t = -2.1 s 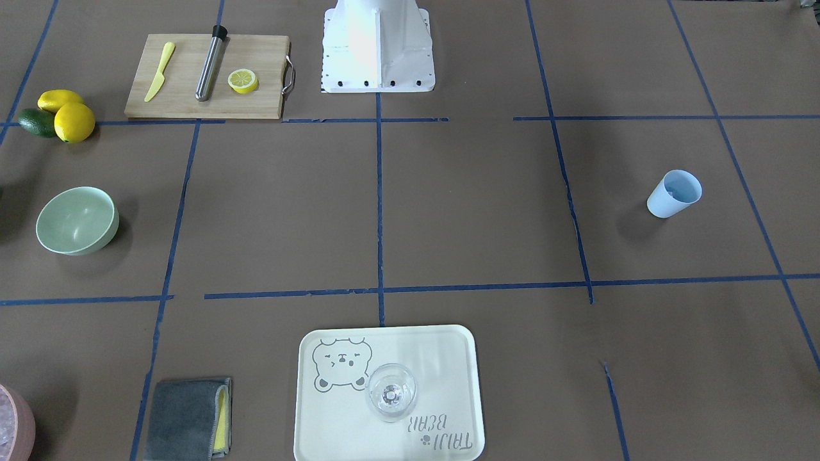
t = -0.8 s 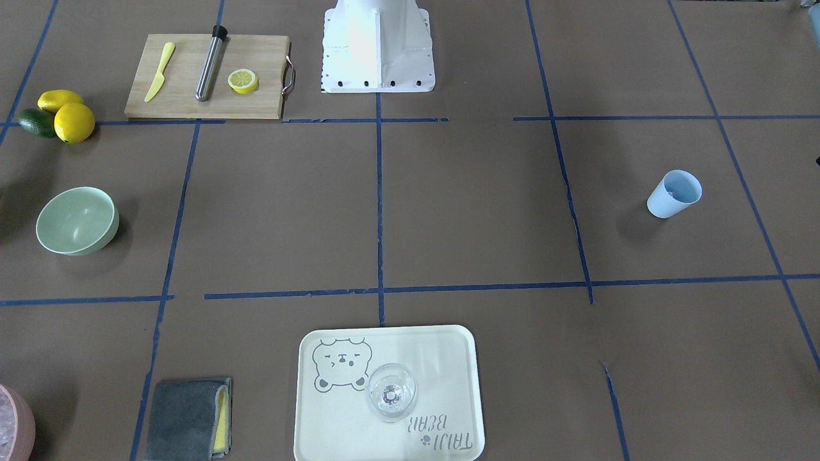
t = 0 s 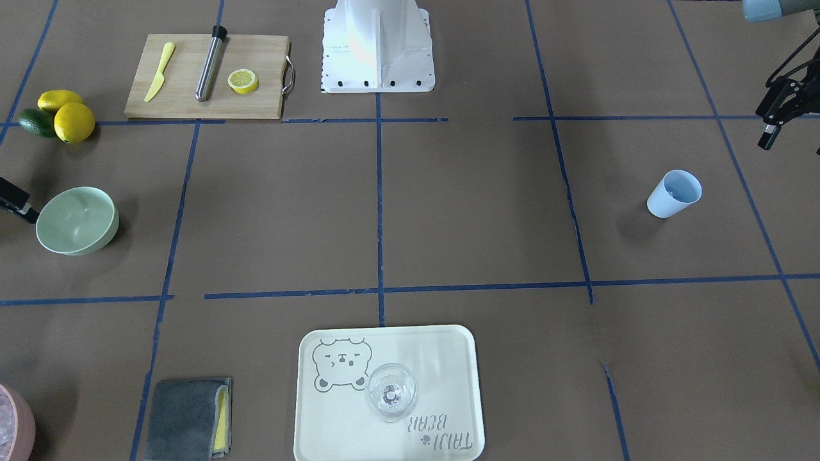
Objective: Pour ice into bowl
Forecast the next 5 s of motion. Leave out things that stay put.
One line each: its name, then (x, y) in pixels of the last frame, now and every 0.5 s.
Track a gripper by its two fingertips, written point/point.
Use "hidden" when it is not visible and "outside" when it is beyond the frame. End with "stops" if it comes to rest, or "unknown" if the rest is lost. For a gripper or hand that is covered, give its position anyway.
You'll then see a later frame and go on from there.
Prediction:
green bowl: (77, 220) (80, 217) (83, 214) (86, 211) (185, 200) (290, 188) (362, 177) (383, 172) (391, 173) (400, 174) (417, 177)
robot's left gripper: outside/(767, 148) (812, 155)/(756, 148) (779, 158)/(727, 152) (726, 159)/(681, 155) (712, 158)/(670, 155) (708, 167)/(670, 166) (696, 175)/(658, 174) (701, 188)/(661, 190) (694, 198)/(654, 200) (689, 202)/(649, 204) (686, 208)/(657, 209)
robot's right gripper: (33, 218)/outside (67, 221)/(28, 222) (69, 219)/(58, 220) (67, 215)/(65, 215) (162, 210)/(161, 210) (288, 194)/(286, 194) (338, 174)/(336, 174) (353, 171)/(351, 170) (368, 170)/(366, 170) (370, 173)/(368, 173) (377, 176)/(374, 176)

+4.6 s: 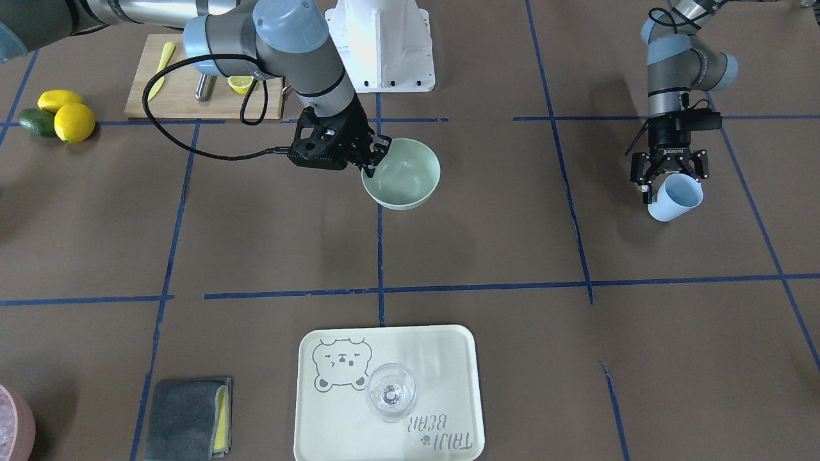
green bowl: (401, 174) (420, 177) (443, 184) (466, 195) stops
light blue cup: (675, 197) (674, 196) (673, 192) (669, 186) (665, 188) (632, 189) (574, 189) (541, 178) (526, 172) stops
robot's left gripper: (690, 203)/(649, 204) (687, 208)/(657, 209) (689, 201)/(656, 201) (686, 195)/(650, 193) (679, 198)/(640, 195) (665, 204)/(625, 206) (597, 199)/(560, 204) (553, 180)/(520, 189) (539, 174)/(513, 184) (531, 173)/(516, 185) (532, 172)/(526, 186)
robot's right gripper: (370, 174)/(368, 174) (379, 175)/(377, 175) (415, 185)/(413, 185) (436, 193)/(434, 192) (454, 188)/(426, 186) (377, 185)/(334, 183) (327, 178)/(284, 177) stops

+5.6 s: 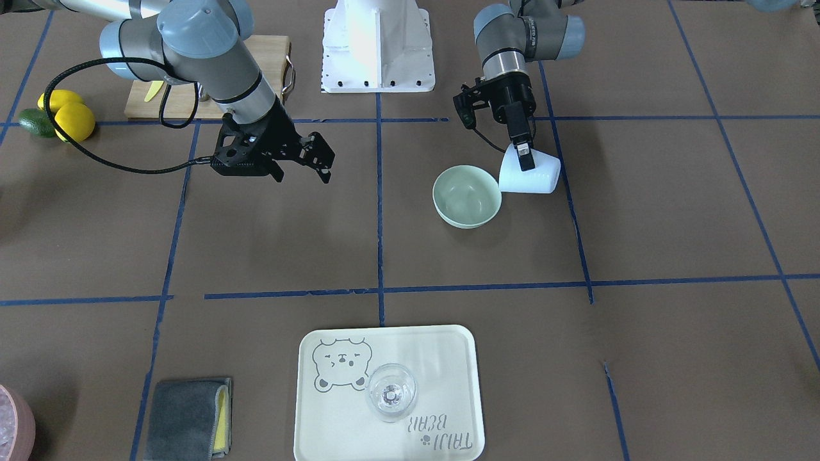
light blue cup: (528, 170) (529, 169) (530, 167) (528, 166) (522, 166) (517, 165) (522, 173) (545, 182) (575, 191) (605, 201) (629, 210)
robot's left gripper: (529, 169)/(533, 182) (529, 165)/(539, 178) (529, 164)/(540, 177) (528, 163)/(539, 176) (520, 163)/(529, 174) (512, 166)/(515, 171) (534, 181)/(514, 181) (551, 193)/(517, 190) (591, 203)/(553, 203) (625, 209)/(585, 209) (650, 221)/(612, 221)
robot's right gripper: (326, 180)/(283, 179) (326, 179)/(283, 179) (326, 179)/(283, 179) (327, 179)/(284, 179) (327, 179)/(284, 179) (328, 179)/(285, 178) (340, 173)/(297, 173) (380, 178)/(337, 179) (429, 183)/(385, 182) (453, 192)/(411, 190) (455, 193)/(426, 191)

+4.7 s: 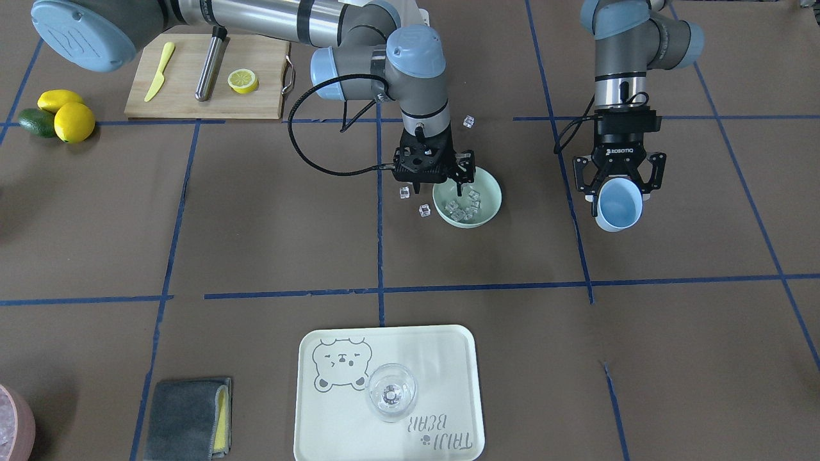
green bowl: (466, 197) (473, 196) (481, 193) (452, 190) (382, 187) (313, 185) (260, 192) (213, 202) (166, 212) (116, 213) (79, 210)
light blue cup: (619, 205) (638, 215) (657, 216) (667, 211) (668, 206) (670, 201) stops
pile of ice cubes: (464, 205) (475, 204) (480, 201) (448, 198) (383, 196) (318, 194) (266, 200) (221, 209) (175, 218) (129, 219) (98, 215)
robot's left gripper: (635, 215)/(596, 215) (657, 228)/(620, 227) (670, 228)/(633, 228) (695, 217)/(660, 215) (711, 217)/(679, 217) (690, 212)/(659, 211) (682, 205)/(649, 205) (691, 192)/(649, 190) (690, 177)/(646, 172) (687, 157)/(643, 150) (687, 156)/(642, 149)
robot's right gripper: (458, 193)/(418, 191) (446, 193)/(437, 193) (445, 192)/(443, 191) (444, 184)/(442, 184) (354, 174)/(352, 174) (277, 179)/(275, 179) (210, 194)/(208, 194) (143, 203)/(141, 203) (118, 209)/(116, 209) (88, 217)/(86, 217) (39, 204)/(37, 204)

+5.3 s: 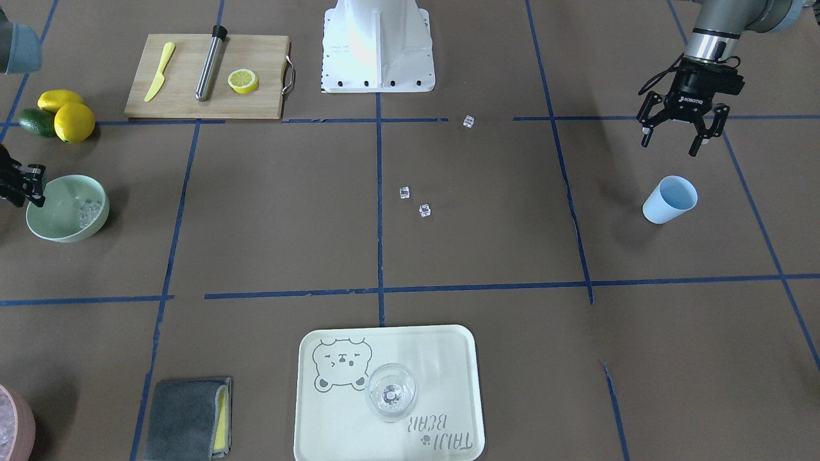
robot's left gripper: (691, 156)/(647, 147) (733, 168)/(683, 157) (786, 180)/(730, 163) outside outside outside outside outside outside outside outside
robot's right gripper: (40, 202)/(22, 202) (19, 193)/outside outside outside outside outside outside outside stops

